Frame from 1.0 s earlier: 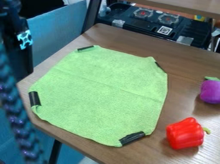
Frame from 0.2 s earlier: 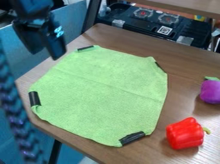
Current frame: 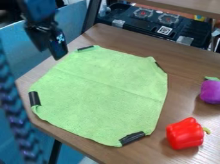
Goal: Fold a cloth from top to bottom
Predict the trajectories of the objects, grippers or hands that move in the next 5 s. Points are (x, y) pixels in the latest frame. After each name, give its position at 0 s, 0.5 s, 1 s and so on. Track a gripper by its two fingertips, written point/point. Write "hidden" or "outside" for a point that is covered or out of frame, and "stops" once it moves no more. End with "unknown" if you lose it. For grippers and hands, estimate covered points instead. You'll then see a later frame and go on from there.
green cloth with black taped corners: (101, 94) (101, 94) (101, 94) (101, 94) (101, 94) (100, 93) (99, 89) (98, 86) (98, 85) (98, 87) (99, 94)
black robot gripper: (61, 58)/(42, 50) (71, 42)/(68, 39) (86, 45)/(81, 41) (88, 48)/(85, 44) (85, 50)/(84, 46) (83, 52)/(83, 48) (81, 51)/(84, 47) (80, 46)/(84, 44) (80, 45)/(84, 42) (79, 54)/(84, 51) (82, 72)/(88, 68)

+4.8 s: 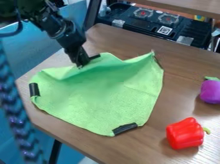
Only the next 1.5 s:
green cloth with black taped corners: (99, 93) (99, 96) (99, 100) (101, 102)
black robot gripper: (80, 67)/(86, 64) (84, 80)/(91, 75) (93, 96)/(100, 89) (106, 116)/(111, 108)

